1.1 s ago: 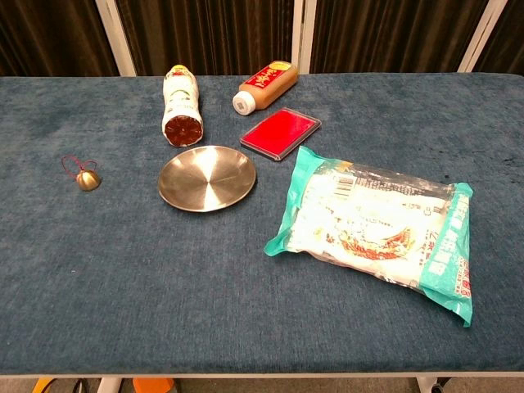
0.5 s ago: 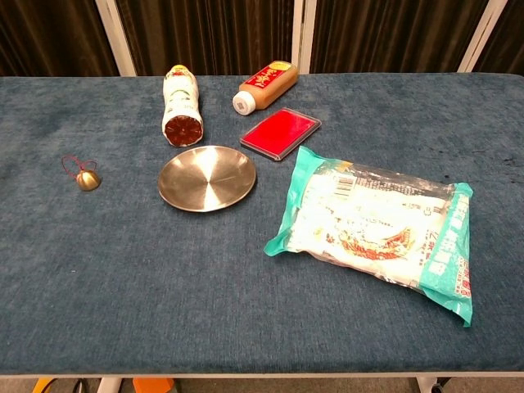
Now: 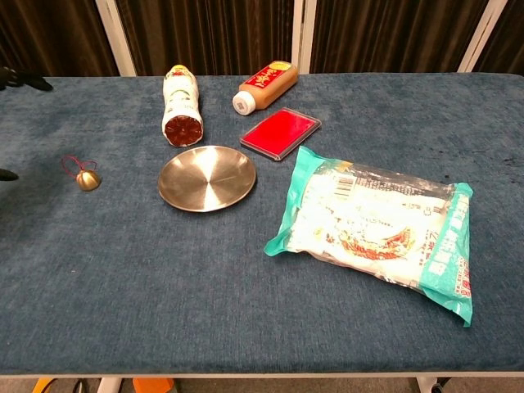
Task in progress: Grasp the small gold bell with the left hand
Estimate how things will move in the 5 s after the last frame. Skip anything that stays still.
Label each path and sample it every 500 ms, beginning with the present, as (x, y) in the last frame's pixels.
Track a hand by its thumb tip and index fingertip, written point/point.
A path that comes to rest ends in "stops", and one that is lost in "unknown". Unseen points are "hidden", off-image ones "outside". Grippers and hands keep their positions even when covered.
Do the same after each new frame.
small gold bell with red string: (88, 179) (88, 179) (88, 179) (88, 179) (88, 179) (88, 179) (88, 179) (88, 180) (90, 174) (80, 154) (75, 151)
left robot hand: (18, 177)/(52, 88) (63, 188)/(88, 134) (83, 182)/(97, 150) (85, 176)/(95, 156) (84, 173)/(93, 161) (87, 172)/(91, 167) (86, 172)/(88, 168) (84, 172)/(85, 169) (84, 166)/(85, 164) (74, 146)/(75, 143) (70, 143)/(69, 140)

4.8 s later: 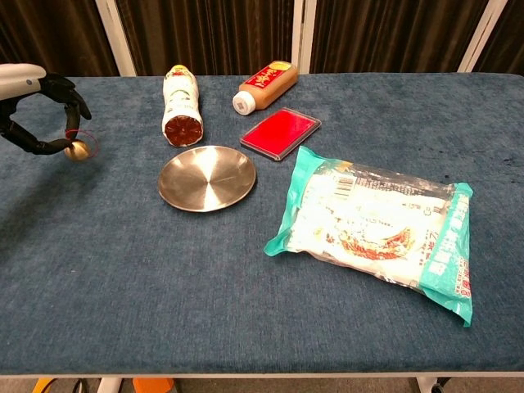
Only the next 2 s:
small gold bell with red string: (77, 150) (71, 152) (72, 139) (79, 167) (82, 178)
left robot hand: (71, 142)/(70, 139) (67, 144)/(66, 142) (66, 130)/(65, 128) (74, 160)/(73, 156) (74, 166)/(85, 133)

